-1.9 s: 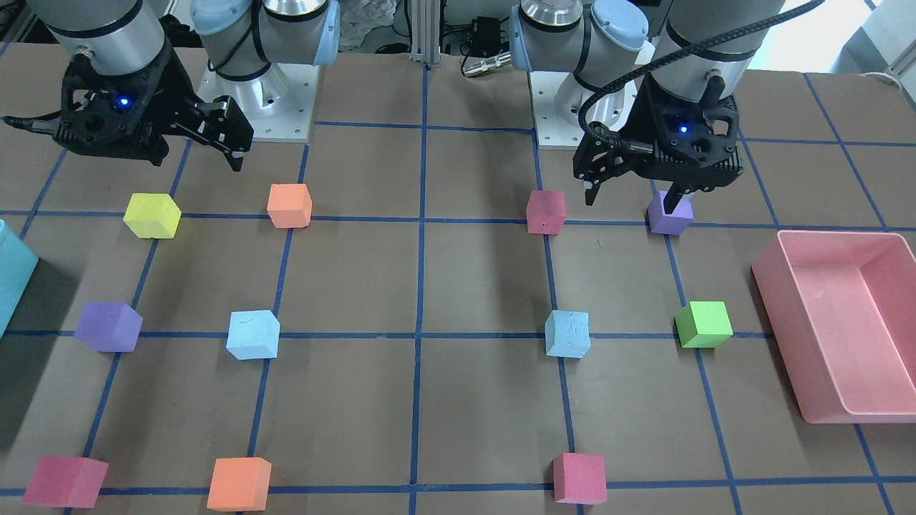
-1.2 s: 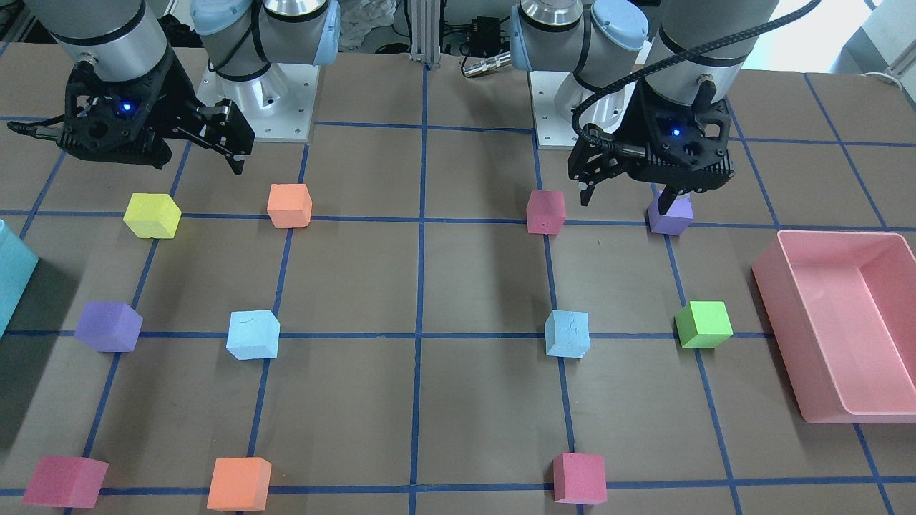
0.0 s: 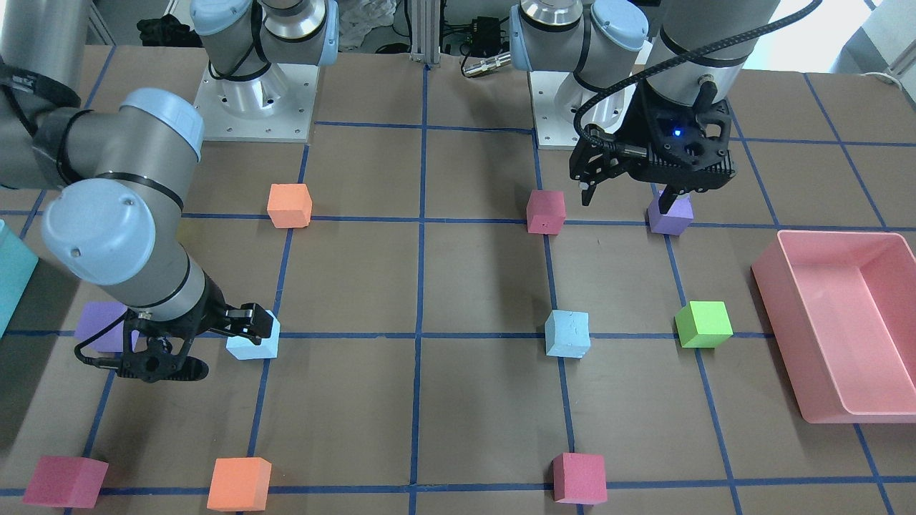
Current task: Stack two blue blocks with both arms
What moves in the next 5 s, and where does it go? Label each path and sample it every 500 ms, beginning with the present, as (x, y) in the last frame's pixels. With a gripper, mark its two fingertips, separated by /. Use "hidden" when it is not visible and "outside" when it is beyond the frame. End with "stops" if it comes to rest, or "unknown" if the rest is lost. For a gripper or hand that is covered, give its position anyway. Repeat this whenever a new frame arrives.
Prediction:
light blue block: (253, 335) (253, 335) (253, 335) (289, 347) (340, 365) (376, 370) (403, 369) (412, 369) stops
robot's left gripper: (657, 210)/(587, 203) (657, 211)/(586, 203) (656, 210)/(586, 203) (656, 210)/(586, 203) (656, 210)/(586, 203) (656, 210)/(586, 203) (657, 210)/(587, 203) (659, 211)/(589, 204) (649, 238)/(582, 231) (619, 300)/(562, 294) (599, 323)/(548, 318)
robot's right gripper: (256, 336)/(193, 333) (272, 346)/(215, 345) (277, 340)/(228, 339) (274, 346)/(241, 344) (344, 365)/(309, 360) (396, 378)/(364, 374) (425, 371)/(395, 370) (436, 368)/(385, 367) (390, 358)/(329, 353) (305, 338)/(237, 334) (252, 285)/(176, 282)

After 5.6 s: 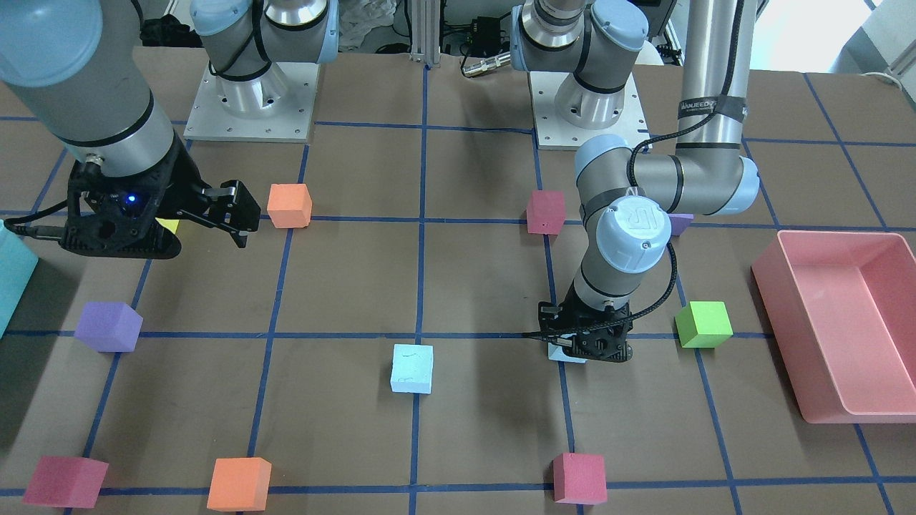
light blue block: (567, 333) (510, 339) (453, 344) (415, 351) stops
robot's left gripper: (585, 343)/(555, 340) (560, 352)/(527, 350) (476, 354)/(444, 354) (438, 363)/(407, 363) (429, 363)/(398, 363) (429, 362)/(398, 362) (440, 361)/(389, 361) (484, 350)/(421, 351) (612, 294)/(544, 291) (672, 215)/(600, 210) (673, 202)/(600, 197)
robot's right gripper: (242, 242)/(165, 240) (248, 229)/(173, 227) (248, 230)/(173, 228) (250, 229)/(175, 227) (249, 225)/(174, 223) (243, 196)/(166, 193) (242, 185)/(166, 181) (243, 183)/(167, 179) (249, 181)/(174, 179) stops

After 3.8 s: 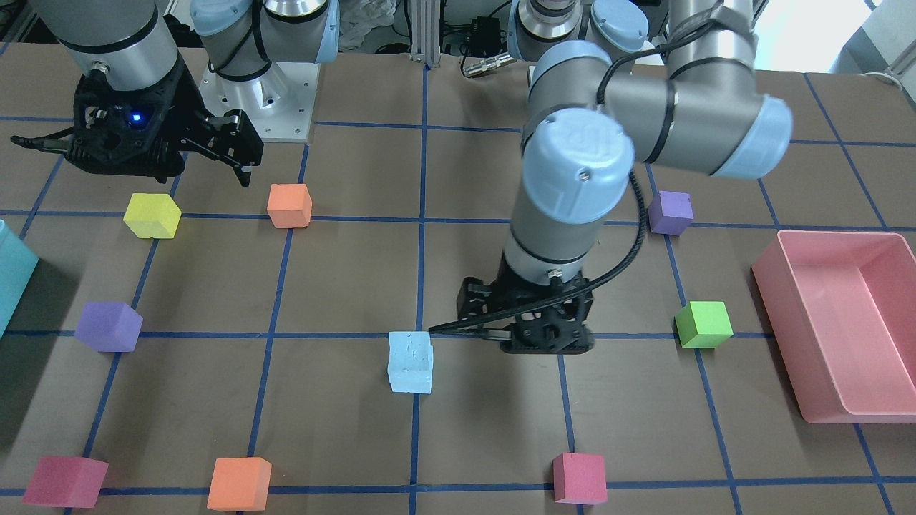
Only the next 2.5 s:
robot's left gripper: (548, 327)/(482, 327) (662, 252)/(590, 248) (670, 200)/(599, 196) stops

